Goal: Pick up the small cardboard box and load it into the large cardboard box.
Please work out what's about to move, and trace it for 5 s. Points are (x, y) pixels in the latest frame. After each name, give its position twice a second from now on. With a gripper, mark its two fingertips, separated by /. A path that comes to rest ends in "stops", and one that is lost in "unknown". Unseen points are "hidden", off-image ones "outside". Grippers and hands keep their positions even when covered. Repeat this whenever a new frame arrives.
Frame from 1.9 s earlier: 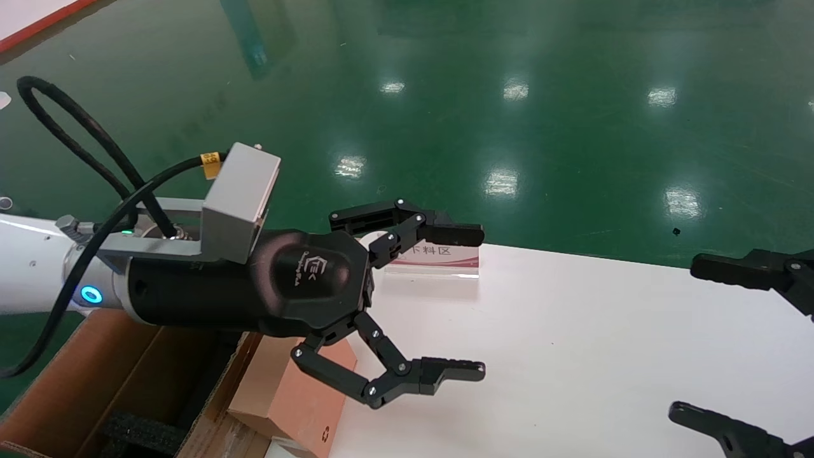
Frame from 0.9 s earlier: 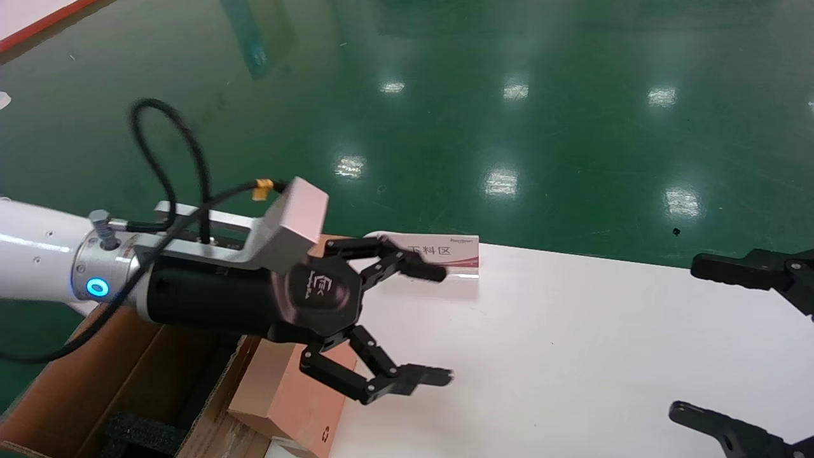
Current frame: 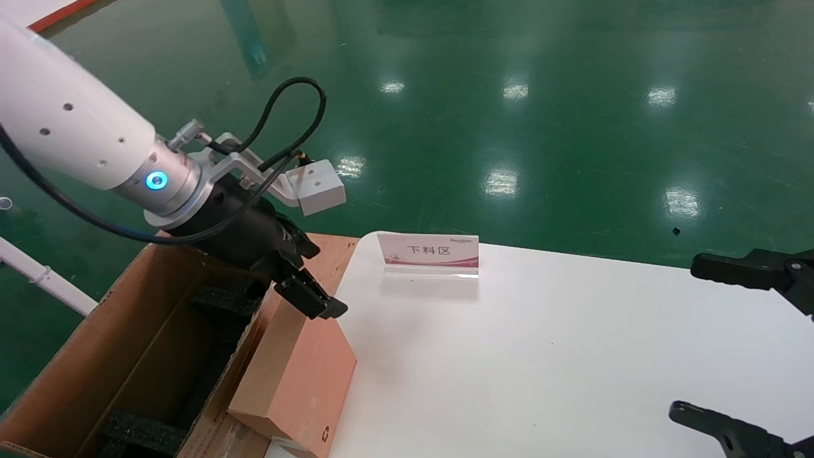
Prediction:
small cardboard box: (296, 375) (296, 375) (296, 375) (296, 375) (296, 375) (295, 375) (294, 379) (293, 383) (293, 385) (287, 362) (260, 246)
robot's left gripper: (352, 323)/(338, 271) (327, 338)/(305, 290) (305, 363)/(282, 316) (300, 391)/(277, 343) (299, 395)/(276, 347) (299, 395)/(277, 348) (297, 392)/(279, 353) (295, 385)/(284, 363) (293, 382)/(286, 366) (290, 369)/(282, 354) (263, 266)/(254, 252)
robot's right gripper: (778, 433)/(789, 292) (778, 433)/(789, 292) (778, 433)/(789, 292) (778, 433)/(789, 292) (778, 432)/(790, 292) (779, 432)/(790, 292) (773, 425)/(785, 294) (756, 397)/(766, 307) (751, 387)/(760, 313) (763, 410)/(774, 301) (777, 430)/(788, 293)

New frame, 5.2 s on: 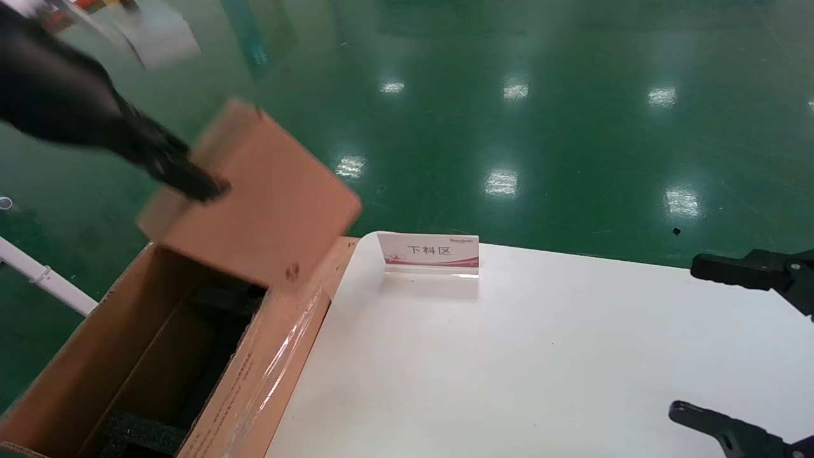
small cardboard box: (249, 200) (173, 96) (59, 125) (55, 218) (85, 298) (87, 310) (88, 322) (89, 335) (95, 330) (101, 324) (107, 319)
robot's left gripper: (243, 205)/(234, 191) (168, 83)/(155, 70) (44, 111)/(30, 98) (36, 193)/(25, 182) (74, 268)/(64, 258) (97, 289)/(86, 282) (105, 292)/(95, 285) (97, 317)/(86, 310) (103, 314)/(92, 307) (112, 307)/(101, 300) (113, 308)/(102, 302)

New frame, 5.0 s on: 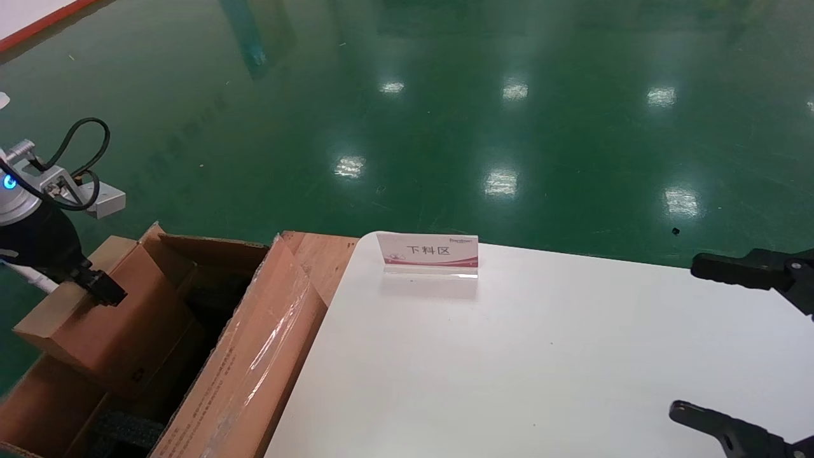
small cardboard box: (107, 319) (117, 333) (117, 347) (120, 350) (141, 363) (190, 395) (200, 405) stops
robot's left gripper: (113, 308)/(102, 302) (116, 322)/(105, 316) (111, 341)/(100, 335) (109, 345)/(96, 337) (114, 347)/(88, 332) (159, 330)/(125, 309) (223, 266)/(195, 241) (277, 246)/(255, 217) (382, 298)/(370, 258) (464, 345)/(460, 285) (502, 375)/(505, 282)

